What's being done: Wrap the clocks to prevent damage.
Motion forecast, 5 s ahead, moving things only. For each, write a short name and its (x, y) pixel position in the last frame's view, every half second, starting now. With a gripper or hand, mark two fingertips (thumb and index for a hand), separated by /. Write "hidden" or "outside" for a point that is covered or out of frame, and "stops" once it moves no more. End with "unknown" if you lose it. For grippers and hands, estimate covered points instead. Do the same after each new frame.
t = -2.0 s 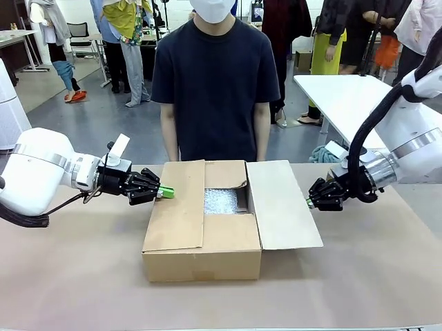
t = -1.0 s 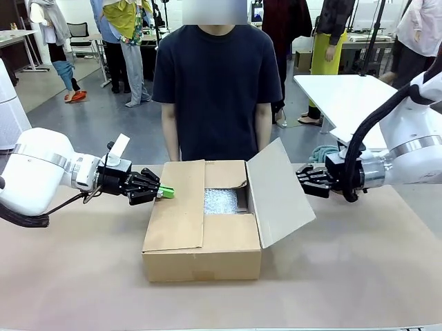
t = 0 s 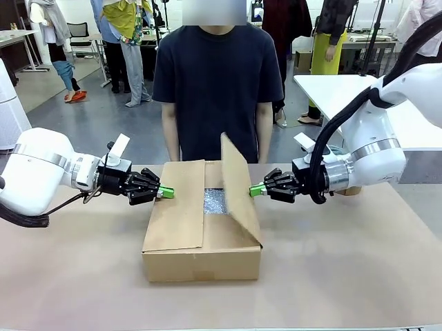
roll of brown packing tape: (342, 180) (342, 180) (342, 180) (340, 178) (336, 176) (290, 142) (249, 144) (212, 157) (204, 160) (201, 163) (203, 166)
hand on the left: outside outside outside outside outside (217, 143)/(222, 146) (207, 141)/(210, 144) (194, 139)/(195, 143) (190, 179)/(188, 186) (196, 217)/(194, 226) (202, 243)/(202, 254)
hand on the right: outside (254, 136)/(258, 141) (302, 152)/(309, 157) (332, 164)/(343, 167) (331, 165)/(341, 168) (279, 131)/(279, 137) (240, 127)/(240, 136) (207, 133)/(212, 145) (201, 139)/(210, 152) (201, 144)/(210, 157) (201, 149)/(212, 160)

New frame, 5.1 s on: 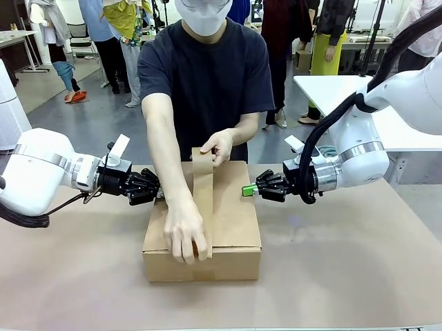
roll of brown packing tape: (203, 166) (203, 168) (202, 162) (202, 155) (203, 148) (204, 146) (204, 158) (205, 162) (250, 168) (307, 174) (341, 179)
hand on the left: (203, 248)/(203, 259) (205, 256)/(202, 273) (215, 248)/(205, 270) (227, 237)/(209, 263) (227, 237)/(209, 263) (226, 237)/(209, 262) (226, 225)/(214, 250) (225, 188)/(223, 208) (221, 171)/(219, 185) (219, 170)/(214, 178) (204, 168)/(199, 174)
hand on the right: (202, 150)/(212, 161) (202, 153)/(212, 165) (200, 144)/(202, 157) (198, 132)/(189, 146) (200, 129)/(191, 140) (202, 127)/(193, 134) (203, 144)/(195, 145) (203, 149)/(195, 150) (246, 154)/(245, 156) (300, 159)/(307, 162) (314, 160)/(325, 163)

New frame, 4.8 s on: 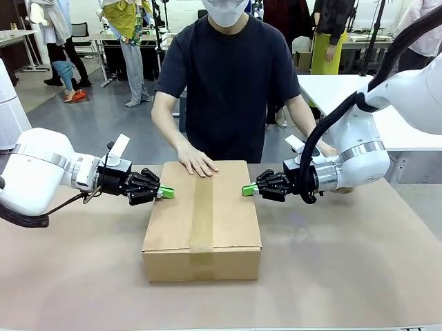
brown cardboard box: (203, 222) (203, 222) (203, 222) (203, 222) (203, 222) (203, 222) (202, 208) (219, 163) (301, 120) (335, 103) (359, 101)
hand on the left: (218, 170)/(211, 174) (184, 165)/(180, 174) outside outside (175, 140)/(168, 145) (162, 165)/(158, 185) (171, 152)/(163, 168) (195, 122)/(189, 135) (249, 101)/(257, 111) (298, 95)/(314, 102) (320, 95)/(329, 103)
hand on the right: (333, 163)/(344, 166) (286, 156)/(296, 157) outside outside (249, 141)/(256, 146) (245, 159)/(253, 183) (240, 150)/(251, 168) (252, 122)/(259, 133) (287, 92)/(293, 98) (299, 81)/(305, 84) (305, 81)/(311, 83)
robot's left gripper: (173, 194)/(173, 194) (173, 194)/(173, 194) (156, 184)/(156, 184) (102, 141)/(102, 141) (88, 130)/(88, 130) (89, 132)/(89, 132) (89, 132)/(89, 132) (85, 134)/(90, 127) (78, 130)/(85, 121) (70, 133)/(85, 117) (67, 134)/(84, 116)
robot's right gripper: (243, 191)/(243, 191) (243, 191)/(243, 191) (252, 180)/(252, 180) (294, 135)/(294, 136) (301, 133)/(301, 133) (301, 131)/(301, 132) (302, 131)/(302, 131) (302, 128)/(304, 134) (298, 129)/(301, 137) (302, 127)/(308, 142) (306, 131)/(313, 147)

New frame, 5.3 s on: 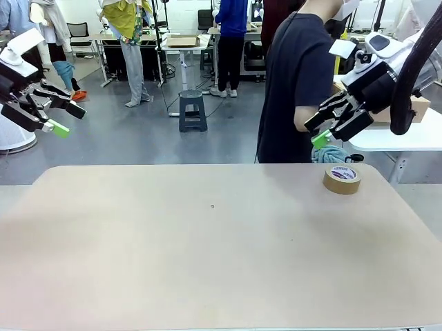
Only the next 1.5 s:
brown cardboard box: (377, 102) (392, 107) (388, 110) (388, 110)
hand on the left: outside (373, 114)/(385, 119) (360, 122)/(371, 127) (361, 122)/(372, 128)
hand on the right: outside (347, 88)/(356, 91) (343, 97)/(351, 97) (344, 95)/(352, 96)
robot's left gripper: (67, 134)/(84, 116) (39, 122)/(51, 107) (38, 135)/(48, 122) (36, 131)/(46, 119)
robot's right gripper: (307, 129)/(314, 145) (338, 107)/(338, 114) (345, 124)/(344, 130) (347, 124)/(346, 130)

